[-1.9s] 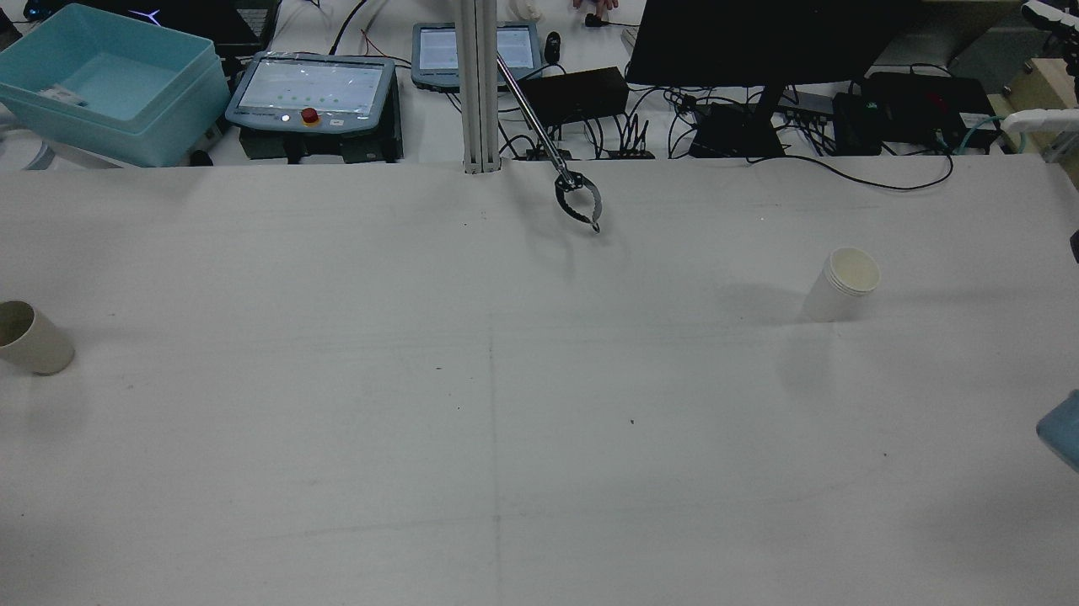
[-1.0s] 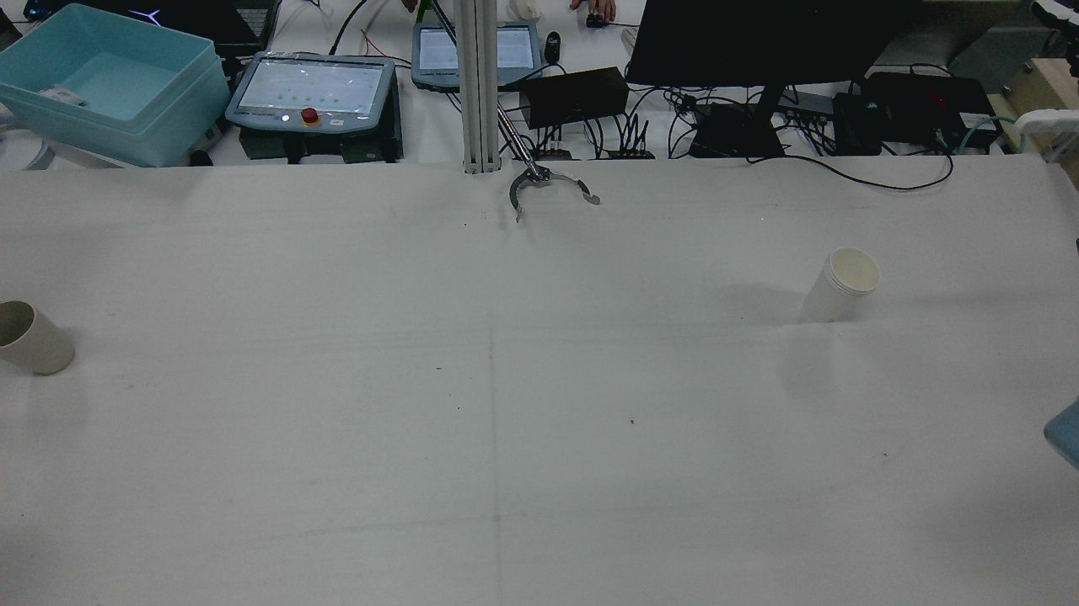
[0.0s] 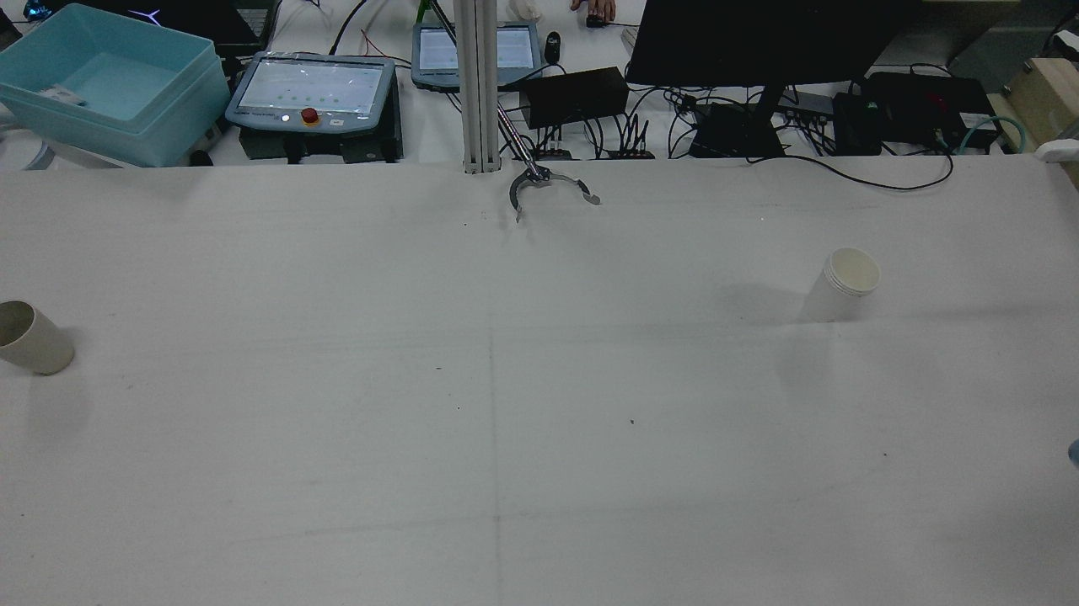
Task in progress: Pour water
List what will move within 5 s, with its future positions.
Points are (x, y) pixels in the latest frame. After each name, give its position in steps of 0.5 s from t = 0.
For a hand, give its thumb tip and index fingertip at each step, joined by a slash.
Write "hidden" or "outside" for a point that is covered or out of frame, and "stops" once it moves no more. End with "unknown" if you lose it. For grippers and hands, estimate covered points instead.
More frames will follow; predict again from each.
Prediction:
left robot hand: outside outside outside (3, 394)/(34, 264) (34, 394)/(64, 264) (44, 394)/(71, 279) (44, 394)/(62, 297) (44, 394)/(53, 315) (48, 371)/(44, 313) (37, 360)/(29, 308) (23, 357)/(16, 305)
right robot hand: (1037, 153)/(1059, 44) (1032, 156)/(1054, 45) (1031, 155)/(1050, 44) (1028, 157)/(1045, 44) (1025, 158)/(1042, 45) (1025, 158)/(1040, 45) (1023, 160)/(1038, 47) (1020, 161)/(1035, 49) (1017, 161)/(1031, 46) (1010, 162)/(1021, 48) (932, 208)/(937, 116)

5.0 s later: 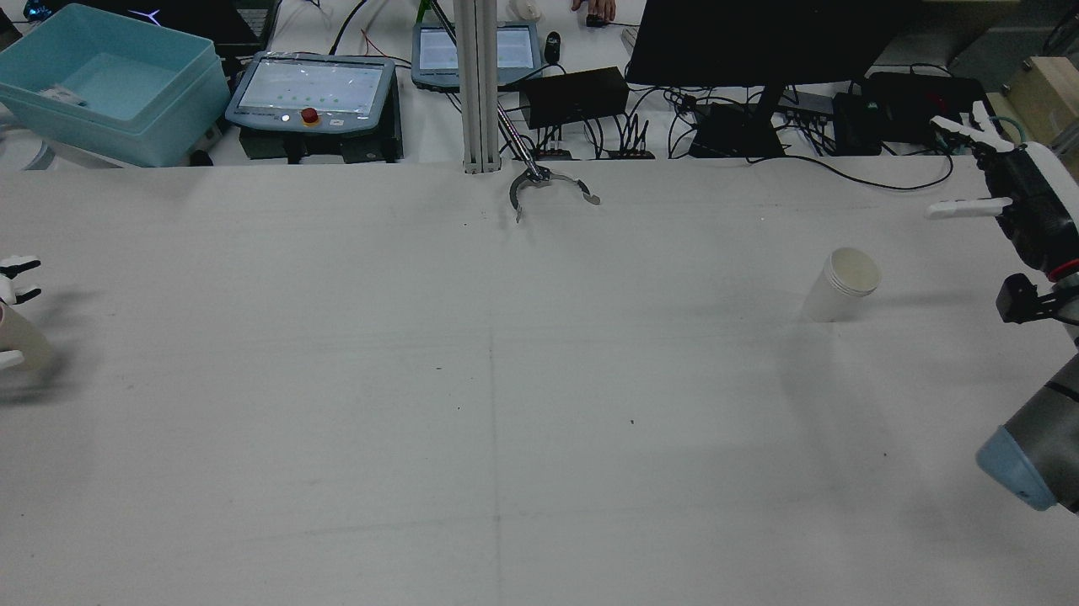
beige paper cup: (12, 337) (14, 335) (16, 332) (18, 330) (16, 330) (15, 330) (14, 329) (12, 328) (8, 329) (51, 310) (202, 273)
white stacked paper cup: (841, 284) (841, 284) (841, 284) (841, 284) (841, 284) (841, 284) (841, 283) (832, 280) (826, 276) (822, 240) (823, 184)
left robot hand: (22, 357)/(15, 305) (26, 353)/(19, 303) (29, 351)/(21, 300) (32, 348)/(24, 298) (31, 348)/(22, 298) (30, 348)/(22, 298) (28, 347)/(20, 297) (24, 347)/(17, 296) (16, 343)/(9, 295) (65, 326)/(57, 277) (229, 296)/(227, 247)
right robot hand: (927, 210)/(932, 120) (849, 261)/(854, 179) (860, 264)/(866, 182) (871, 266)/(878, 185) (867, 275)/(873, 195) (847, 296)/(857, 218) (825, 307)/(837, 230) (807, 308)/(809, 240) (800, 298)/(798, 260) (793, 260)/(789, 240) (787, 210)/(785, 191)

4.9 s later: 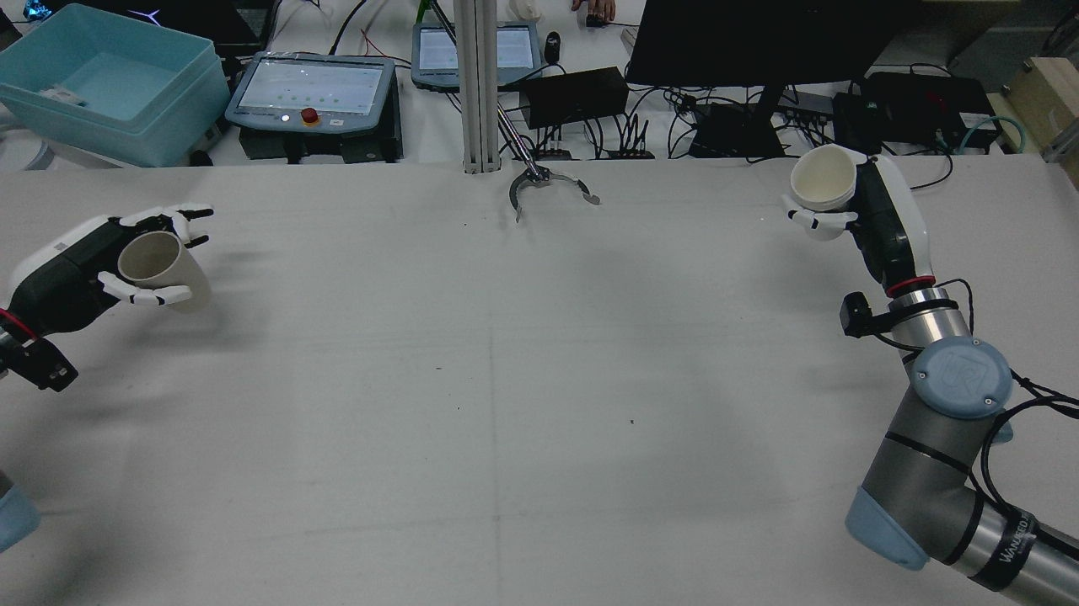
beige paper cup: (164, 271) (378, 285) (447, 314) (513, 342) (511, 341) (496, 333) (433, 306) (340, 269) (248, 239) hidden hidden
white stacked paper cup: (824, 189) (804, 165) (679, 207) (556, 250) (520, 294) (530, 284) (587, 232) (657, 157) (730, 113) (766, 150) (787, 172)
left robot hand: (191, 293)/(187, 244) (402, 314)/(406, 262) (469, 347)/(475, 289) (534, 379)/(543, 315) (533, 377)/(541, 314) (518, 367)/(526, 307) (455, 338)/(463, 280) (363, 297)/(369, 241) (273, 263)/(276, 210) outside outside
right robot hand: (789, 214)/(787, 195) (772, 198)/(766, 174) (671, 248)/(641, 187) (572, 299)/(518, 201) (546, 334)/(486, 245) (557, 325)/(494, 237) (605, 280)/(552, 182) (661, 212)/(623, 110) (718, 169)/(699, 78) (741, 189)/(733, 136) (755, 200)/(754, 172)

